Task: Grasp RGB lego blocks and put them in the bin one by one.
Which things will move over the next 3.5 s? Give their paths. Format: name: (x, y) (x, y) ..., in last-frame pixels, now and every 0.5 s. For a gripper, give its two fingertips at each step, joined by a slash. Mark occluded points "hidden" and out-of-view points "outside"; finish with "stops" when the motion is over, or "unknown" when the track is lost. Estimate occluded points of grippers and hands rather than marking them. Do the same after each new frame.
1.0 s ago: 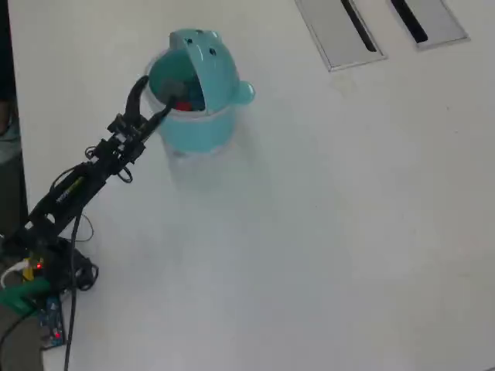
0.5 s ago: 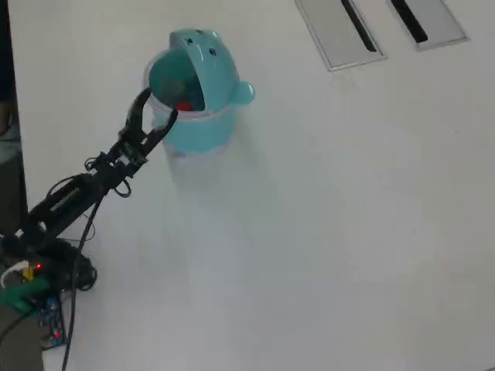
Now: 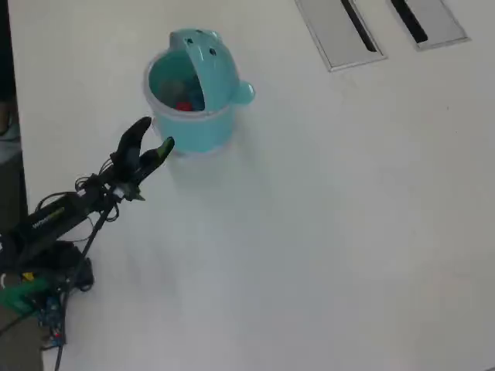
gripper: (153, 116)/(167, 131) (152, 149)/(165, 162) (161, 175)/(170, 186) (157, 195)/(164, 206) (156, 206)/(162, 218) (165, 222)/(165, 235) (164, 235)/(157, 248) (161, 240)/(152, 253)

